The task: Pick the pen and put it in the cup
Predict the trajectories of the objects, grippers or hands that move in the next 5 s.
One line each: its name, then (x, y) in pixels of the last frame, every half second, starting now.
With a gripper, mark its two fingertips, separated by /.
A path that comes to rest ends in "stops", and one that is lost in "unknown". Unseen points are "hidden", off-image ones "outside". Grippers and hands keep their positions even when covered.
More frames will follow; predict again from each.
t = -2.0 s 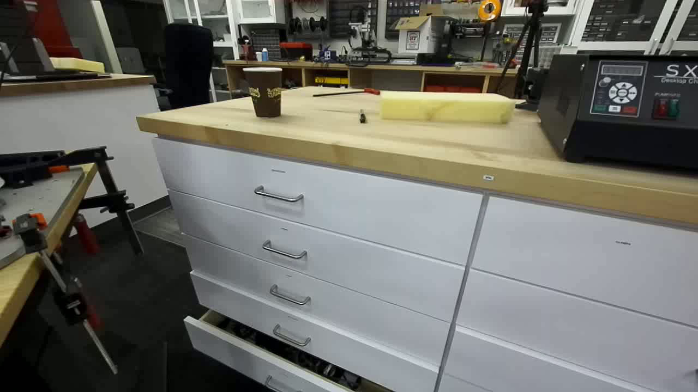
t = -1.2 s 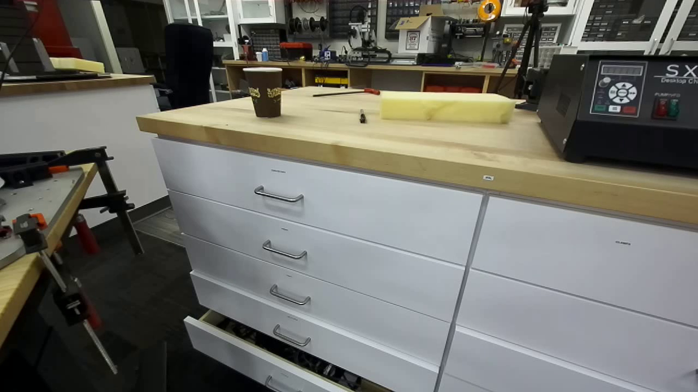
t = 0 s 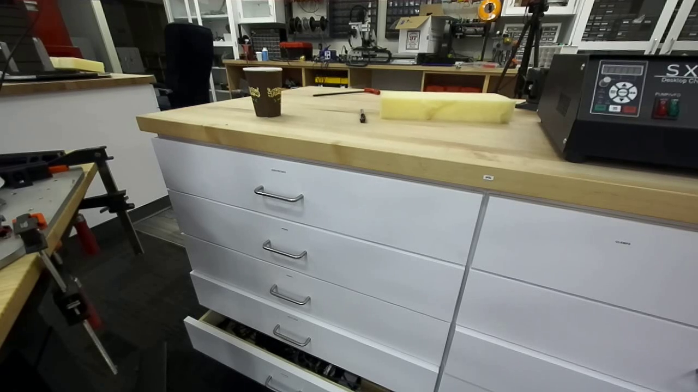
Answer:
gripper: outside (322, 9)/(289, 16) (339, 33)/(302, 34) (351, 60)/(313, 57) (358, 80)/(321, 76) (366, 100)/(330, 95) (373, 118)/(342, 112) (372, 119)/(358, 116) (371, 106)/(371, 106) (380, 100)/(366, 97) (382, 105)/(352, 97)

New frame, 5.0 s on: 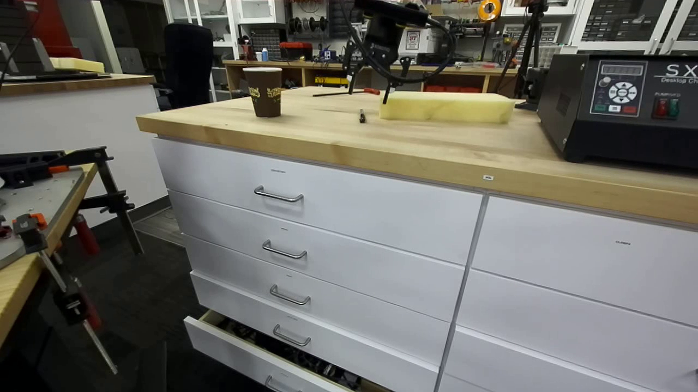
dark pen: (362, 115) (362, 115) (362, 115) (361, 115) (360, 115) (361, 106) (363, 85) (344, 55) (303, 32) (260, 28) (239, 39)
gripper: (382, 105)/(352, 97) (382, 110)/(347, 99) (374, 121)/(346, 112) (367, 123)/(351, 118) (362, 122)/(357, 121) (363, 120)/(358, 118) (367, 97)/(362, 96) (354, 63)/(349, 62) (311, 38)/(304, 36) (263, 29)/(256, 27) (239, 38)/(232, 36)

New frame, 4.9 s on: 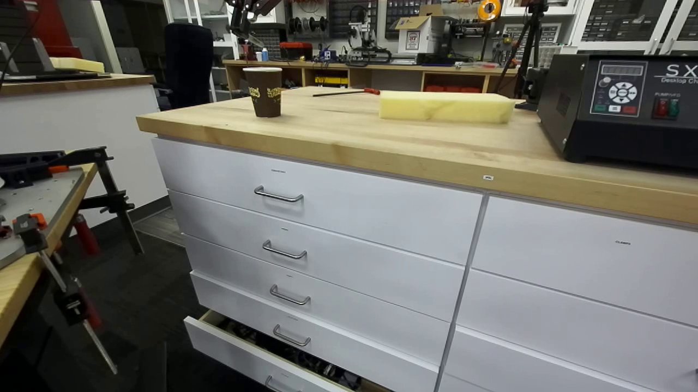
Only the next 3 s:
dark pen: (241, 37) (234, 45) (229, 53) (230, 59) (232, 61) (236, 62) (240, 64)
gripper: (244, 36)/(237, 33) (231, 43)/(225, 41) (228, 49)/(221, 47) (227, 57)/(221, 55) (229, 59)/(222, 57) (233, 59)/(226, 58) (243, 63)/(236, 61)

